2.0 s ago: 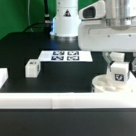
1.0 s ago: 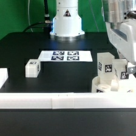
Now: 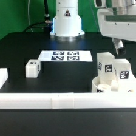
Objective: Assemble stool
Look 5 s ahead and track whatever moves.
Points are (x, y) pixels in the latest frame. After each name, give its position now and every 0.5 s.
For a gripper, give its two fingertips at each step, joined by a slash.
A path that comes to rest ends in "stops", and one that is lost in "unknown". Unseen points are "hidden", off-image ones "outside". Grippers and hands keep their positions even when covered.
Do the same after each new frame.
gripper: (123, 55)/outside (120, 54)/outside (117, 56)/outside (118, 57)/outside (122, 59)/outside (120, 61)/(128, 53) (124, 67)/(122, 58) (123, 72)/(119, 63) (122, 69)/(120, 64) (119, 69)/(125, 65) (118, 68)/(129, 66)

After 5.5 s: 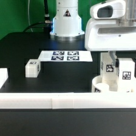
round white stool seat: (112, 87) (112, 87) (112, 87) (111, 86) (109, 83) stops
white tagged stool leg: (108, 68) (106, 68) (105, 68) (106, 66) (108, 64) stops
white tagged stool leg: (126, 74) (126, 73) (126, 73) (126, 73) (125, 72) stops
gripper: (119, 66)/(133, 66) (123, 65)/(135, 68) (126, 65)/(135, 68) (133, 64)/(135, 68) (134, 65)/(133, 69) (131, 53)/(131, 58) (123, 47)/(124, 51) (105, 52)/(110, 56) (105, 52)/(110, 56) (88, 54)/(96, 56) (79, 55)/(96, 56)

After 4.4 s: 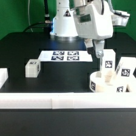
gripper: (91, 54)/(99, 57) (82, 55)/(96, 56) (72, 56)/(96, 56) (46, 60)/(70, 59) (36, 61)/(59, 60) (21, 62)/(43, 61) (22, 61)/(44, 61) (22, 58)/(43, 58) (24, 63)/(43, 62) (22, 70)/(42, 68) (22, 71)/(42, 69)

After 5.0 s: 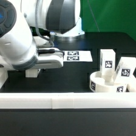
white tagged stool leg: (33, 68) (33, 68) (34, 68) (41, 62) (56, 53) (70, 51) (80, 52) (89, 52) (99, 58) (98, 60) (99, 64)
gripper: (22, 71)/(42, 69) (23, 66)/(42, 65) (28, 66)/(39, 65) (37, 57)/(48, 57) (55, 45)/(66, 46) (62, 50)/(73, 51) (74, 49)/(86, 49) (84, 47)/(98, 47) (93, 53)/(107, 52) (92, 55)/(105, 55) (93, 59)/(106, 59)

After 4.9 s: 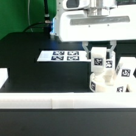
white tagged stool leg: (108, 64) (109, 64) (106, 63) (104, 63) stops
white tagged stool leg: (125, 71) (125, 71) (124, 70) (124, 69) stops
white tagged stool leg: (99, 64) (101, 65) (99, 68) (99, 70) stops
gripper: (92, 59)/(106, 59) (94, 61)/(108, 61) (94, 65)/(107, 64) (93, 66)/(107, 66) (86, 60)/(112, 59) (86, 51)/(113, 50) (79, 56)/(106, 55) (86, 53)/(113, 53) (85, 61)/(111, 62) (92, 62)/(107, 63) (93, 62)/(106, 63)

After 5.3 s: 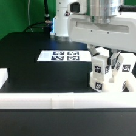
white tagged stool leg: (103, 62) (100, 64) (97, 66) (97, 70) (100, 72) stops
white tagged stool leg: (124, 67) (120, 65) (115, 63) (108, 62) (104, 63) stops
white tagged stool leg: (101, 69) (107, 69) (112, 69) (118, 68) (119, 68) stops
gripper: (98, 61)/(109, 64) (108, 61)/(115, 65) (113, 61)/(115, 65) (124, 61)/(120, 65) (127, 61)/(121, 66) (130, 48)/(124, 53) (120, 47)/(131, 51) (116, 47)/outside (114, 49)/outside (113, 52)/outside (117, 56)/(133, 49)

